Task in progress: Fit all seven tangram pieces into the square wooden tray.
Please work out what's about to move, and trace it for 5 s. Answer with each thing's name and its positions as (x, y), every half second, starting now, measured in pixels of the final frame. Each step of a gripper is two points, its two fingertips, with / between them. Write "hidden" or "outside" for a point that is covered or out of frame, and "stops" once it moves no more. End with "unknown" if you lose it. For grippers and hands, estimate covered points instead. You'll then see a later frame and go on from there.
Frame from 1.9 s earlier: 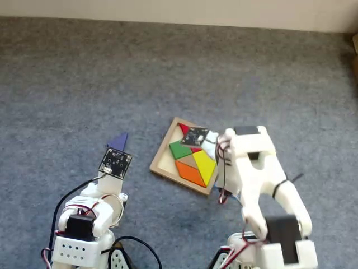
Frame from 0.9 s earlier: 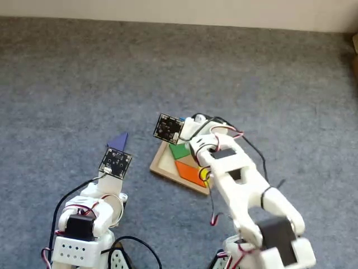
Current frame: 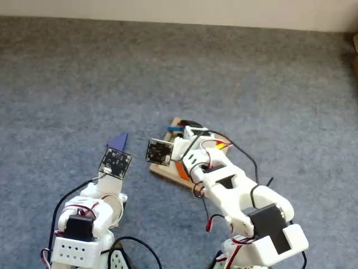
small light blue triangle: (179, 129) (178, 127) (180, 127) hidden hidden hidden hidden hidden (183, 141) stops
right gripper: (180, 133)/(181, 123) (180, 133)/(182, 121) (182, 131)/(188, 119) (174, 111)/(177, 103) (175, 120)/(179, 116) (179, 131)/(182, 129) (182, 141)/(185, 139) (185, 152)/(188, 149) (188, 146)/(192, 144) (191, 142)/(195, 140) (190, 138)/(194, 136)

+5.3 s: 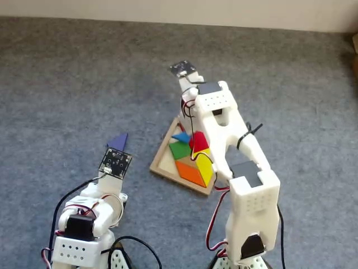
right gripper: (189, 134)/(192, 132) (190, 133)/(194, 131) (190, 137)/(194, 134) (183, 142)/(187, 139) (185, 141)/(189, 138) (177, 147)/(181, 145) (180, 149)/(183, 146) (187, 142)/(191, 140) (195, 140)/(200, 137) (219, 126)/(223, 122) (228, 130)/(232, 127)

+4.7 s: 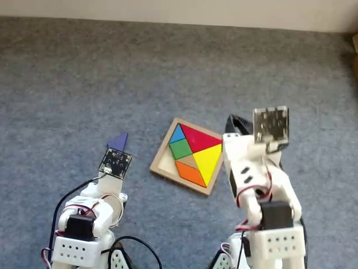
left gripper: (114, 184)/(110, 183) (114, 184)/(110, 183) (114, 184)/(110, 183) (114, 184)/(110, 183) (114, 184)/(110, 183) (113, 182)/(109, 180) (109, 171)/(105, 169) (106, 161)/(100, 158) (118, 162)/(104, 157) (127, 157)/(106, 151) (126, 154)/(106, 148)
right gripper: (228, 120)/(233, 115) (227, 136)/(231, 134) (223, 151)/(227, 149) (226, 166)/(229, 164) (228, 181)/(232, 180) (231, 191)/(234, 189) (233, 191)/(237, 189) stops

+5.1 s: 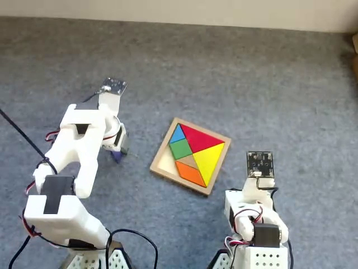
purple triangle: (117, 146) (117, 147) (117, 147) (120, 150) (139, 152) (158, 153) (164, 154) (168, 156) (170, 158) stops
left gripper: (125, 154)/(106, 147) (126, 153)/(106, 146) (126, 152)/(105, 144) (128, 154)/(108, 147) (146, 156)/(128, 148) (165, 157)/(148, 149) (170, 159)/(155, 150) (175, 160)/(158, 152) (179, 161)/(158, 153) (176, 161)/(157, 153) (161, 161)/(155, 157)

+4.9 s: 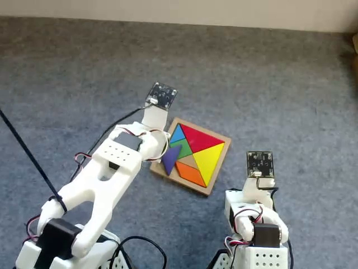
left gripper: (160, 161)/(154, 156) (164, 162)/(158, 158) (166, 165)/(161, 161) (166, 163)/(160, 160) (171, 165)/(165, 161) (181, 170)/(175, 166) (186, 172)/(180, 167) (181, 166)/(175, 162) (180, 166)/(174, 162) (176, 168)/(171, 163) (172, 168)/(167, 163)

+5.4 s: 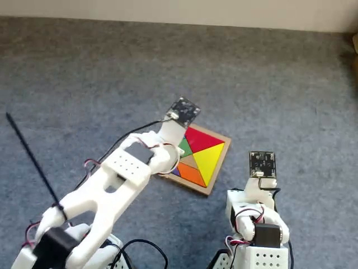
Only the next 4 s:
left gripper: (169, 168)/(163, 163) (164, 166)/(159, 162) (159, 164)/(155, 160) (153, 163)/(148, 159) (138, 163)/(133, 160) (123, 163)/(118, 161) (110, 166)/(105, 165) (103, 179)/(99, 178) (103, 181)/(99, 180)

